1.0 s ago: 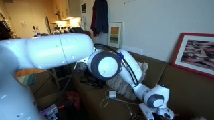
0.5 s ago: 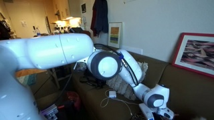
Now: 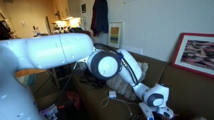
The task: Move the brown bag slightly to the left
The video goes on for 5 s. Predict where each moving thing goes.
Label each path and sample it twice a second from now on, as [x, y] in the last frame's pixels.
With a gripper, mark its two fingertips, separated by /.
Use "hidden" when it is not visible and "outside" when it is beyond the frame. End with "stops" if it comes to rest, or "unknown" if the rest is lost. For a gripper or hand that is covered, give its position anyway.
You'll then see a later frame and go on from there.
gripper: outside outside outside outside/[151, 119] [151, 118]/[150, 115] [154, 116]/[151, 110] [171, 106]/[163, 95] [191, 95]/[179, 84] [208, 96]/[188, 84] [188, 114]/[169, 102] [182, 119]/[165, 107]

